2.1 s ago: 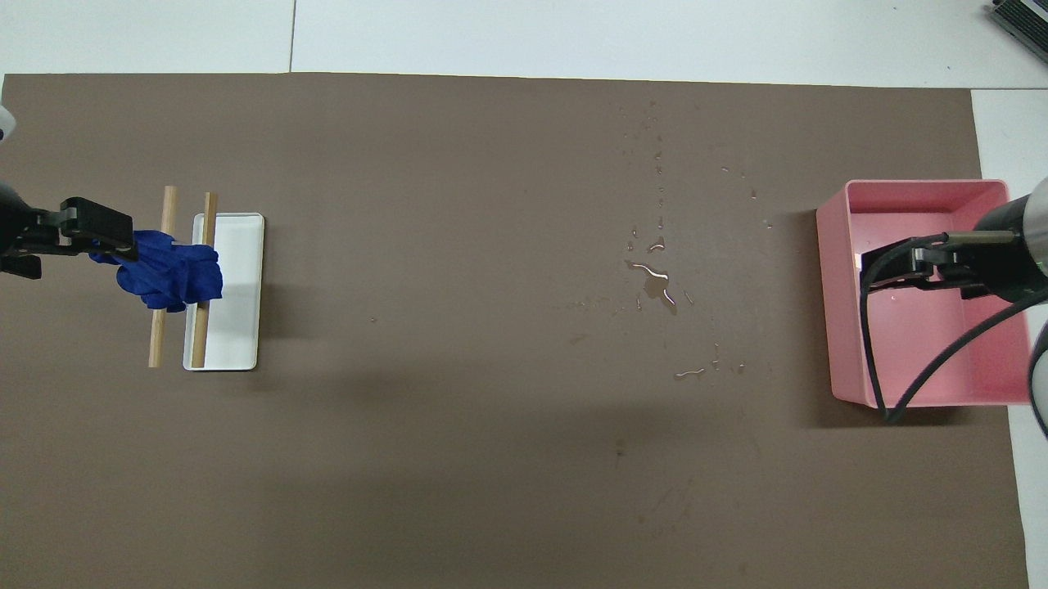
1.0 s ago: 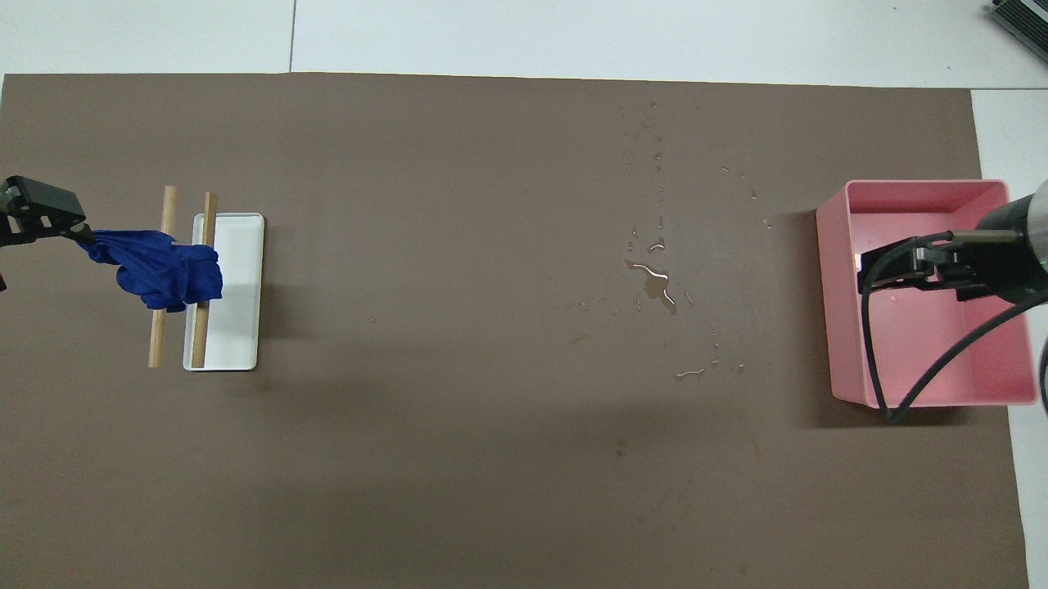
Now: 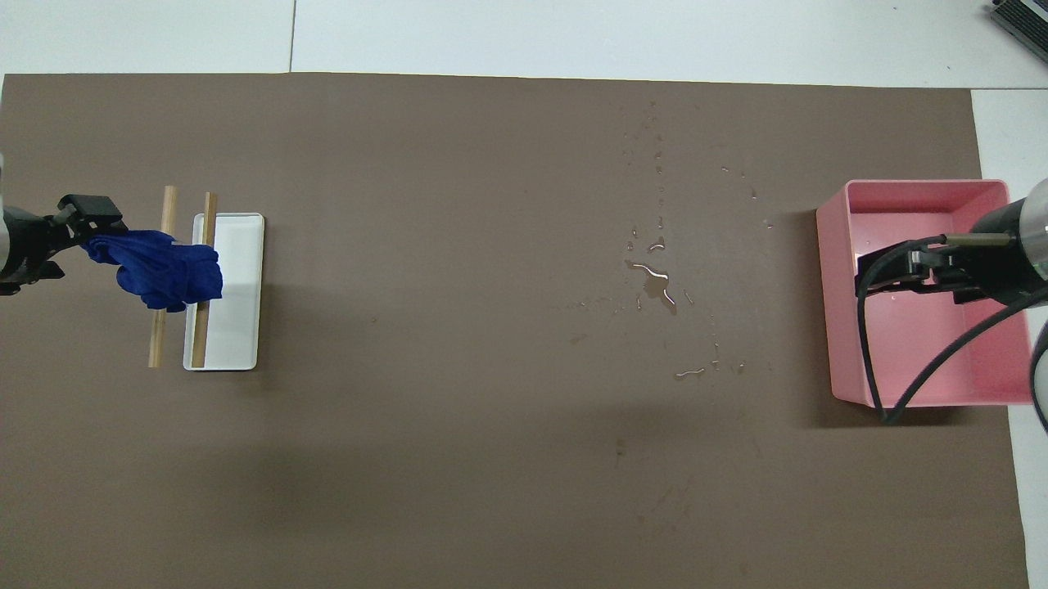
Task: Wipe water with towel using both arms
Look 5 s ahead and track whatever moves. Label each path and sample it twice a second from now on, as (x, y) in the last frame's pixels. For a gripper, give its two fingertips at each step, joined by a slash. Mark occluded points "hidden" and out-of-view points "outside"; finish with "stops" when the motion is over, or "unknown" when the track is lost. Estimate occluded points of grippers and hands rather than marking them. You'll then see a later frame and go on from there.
blue towel: (162, 270) (163, 270) (167, 272) (165, 273) (169, 270) (252, 265) (371, 265) (504, 273) (559, 285) (567, 286) (567, 281)
robot's left gripper: (114, 226)/(56, 268) (163, 229)/(112, 271) (178, 246)/(130, 284) (168, 257)/(145, 275) (130, 238)/(116, 252) (178, 239)/(170, 258) (341, 257)/(341, 278) (472, 267)/(476, 289) (521, 278)/(526, 301) (524, 275)/(530, 298) (521, 268)/(526, 291)
robot's right gripper: (954, 293)/(861, 287) (953, 294)/(861, 288) (953, 295)/(861, 289) (954, 295)/(862, 289) (956, 295)/(864, 288) (913, 298)/(826, 268) (767, 292)/(715, 221) (645, 286)/(616, 201) (594, 289)/(565, 206) (582, 295)/(553, 226) (573, 273)/(563, 249)

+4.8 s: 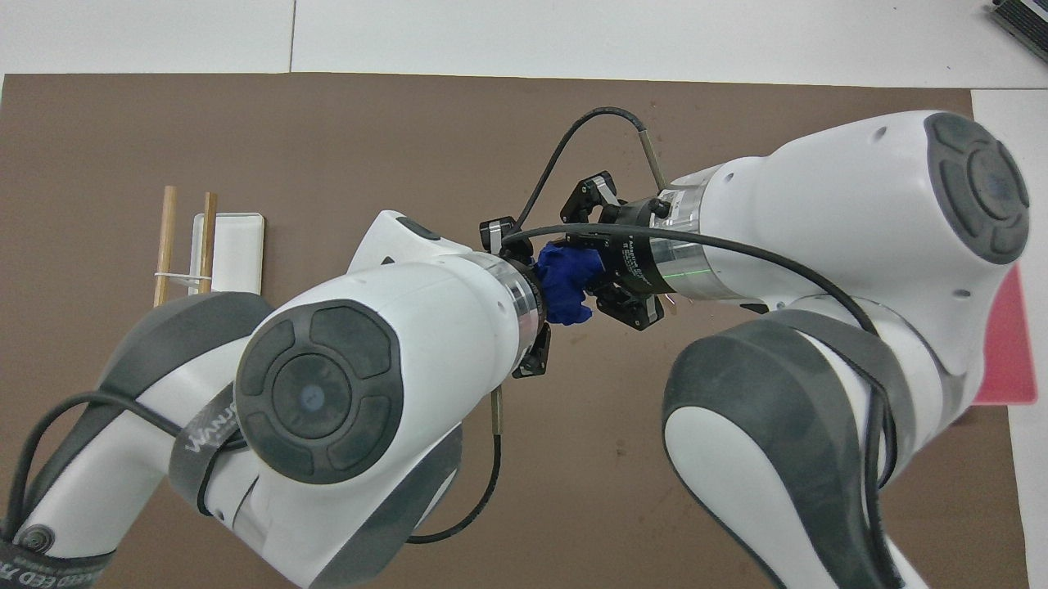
blue towel: (567, 283) (569, 279) (611, 254) (653, 193) (662, 153) (644, 165) (634, 185) (640, 225) (655, 277) (679, 330) (704, 383)
robot's left gripper: (521, 269)/(527, 292) (522, 266)/(528, 290) (504, 240)/(514, 304) (348, 198)/(337, 280) (237, 210)/(197, 283) (91, 242)/(20, 297) (139, 249)/(60, 291) (102, 245)/(16, 273) (124, 283)/(35, 303) (123, 270)/(35, 287) (125, 271)/(36, 286)
robot's right gripper: (573, 280)/(559, 244) (576, 271)/(566, 247) (637, 227)/(630, 204) (674, 168)/(668, 148) (685, 125)/(680, 109) (664, 128)/(659, 114) (652, 174)/(645, 160) (659, 219)/(652, 206) (678, 274)/(669, 262) (706, 333)/(696, 321) (727, 378)/(715, 366)

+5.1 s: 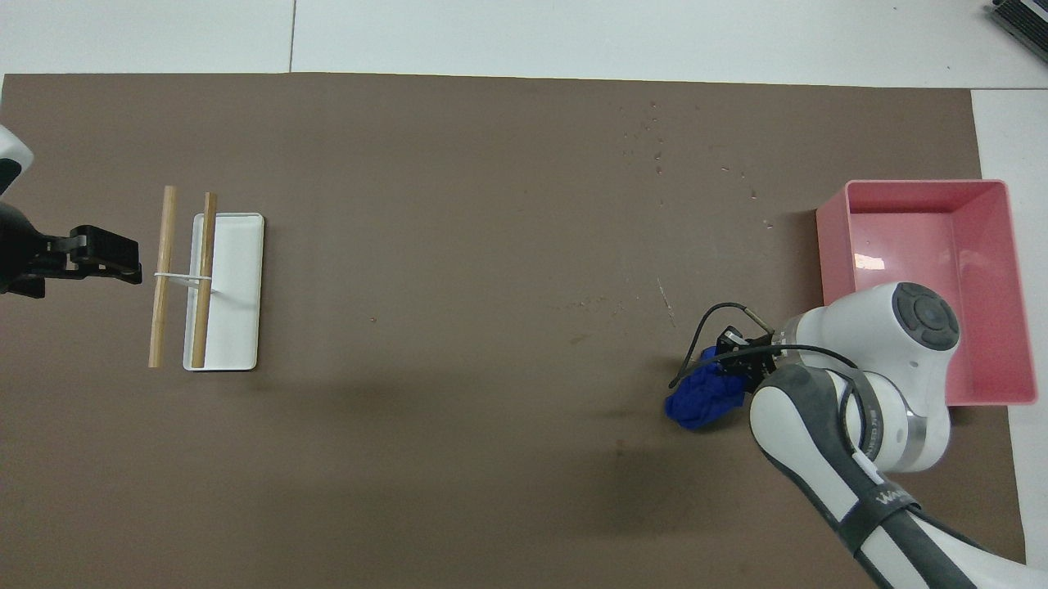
blue towel: (707, 391) (741, 395) (868, 329) (956, 306) (902, 331) stops
robot's right gripper: (728, 383)/(717, 372) (743, 377)/(730, 366) (892, 288)/(877, 275) (976, 280)/(961, 271) (915, 310)/(901, 303) (967, 305)/(914, 282) (1005, 270)/(930, 256) (964, 259)/(876, 247) (982, 284)/(891, 269) stops

